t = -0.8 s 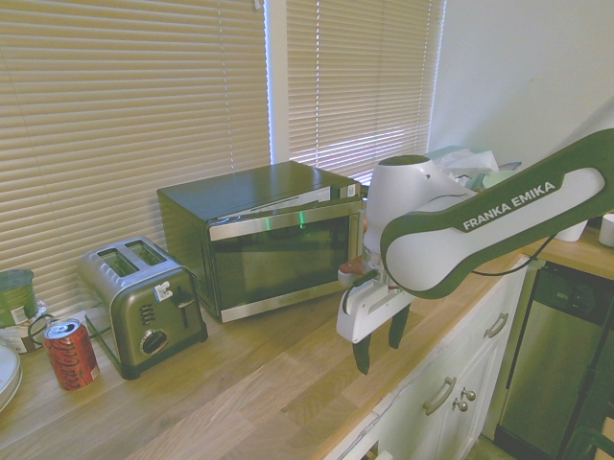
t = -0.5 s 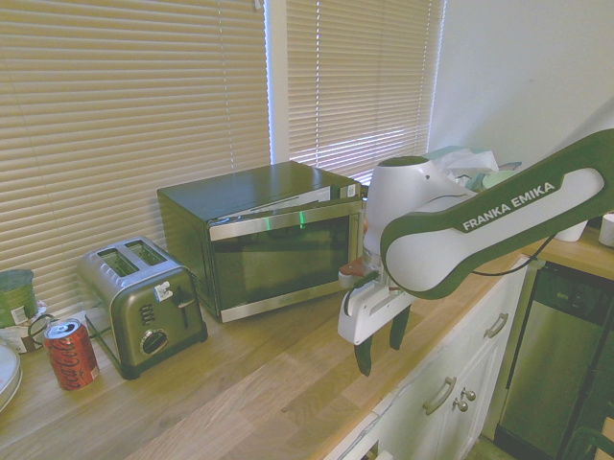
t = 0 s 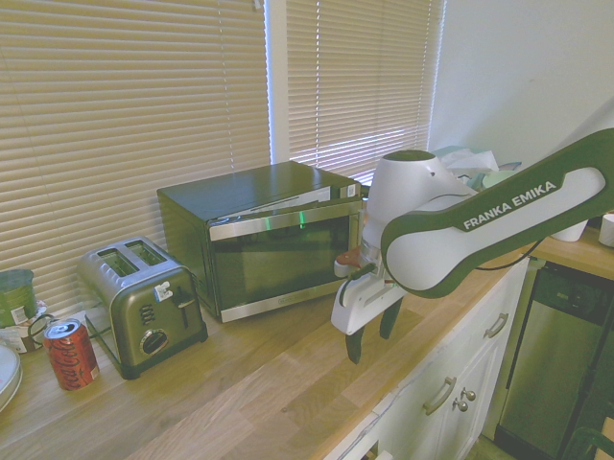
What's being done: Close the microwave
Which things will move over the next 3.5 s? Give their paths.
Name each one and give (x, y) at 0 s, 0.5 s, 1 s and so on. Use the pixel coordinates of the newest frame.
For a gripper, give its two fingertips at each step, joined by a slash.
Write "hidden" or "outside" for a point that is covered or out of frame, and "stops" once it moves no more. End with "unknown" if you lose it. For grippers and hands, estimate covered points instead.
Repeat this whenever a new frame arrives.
microwave door: (288, 259) (288, 259) (288, 259) (286, 257) (282, 253) stops
robot gripper: (356, 363)/(385, 338) (334, 313)/(363, 292) (314, 270)/(343, 252) (302, 250)/(333, 235) (293, 237)/(325, 224) (284, 233)/(317, 222) (299, 269)/(331, 254) (314, 305)/(346, 286)

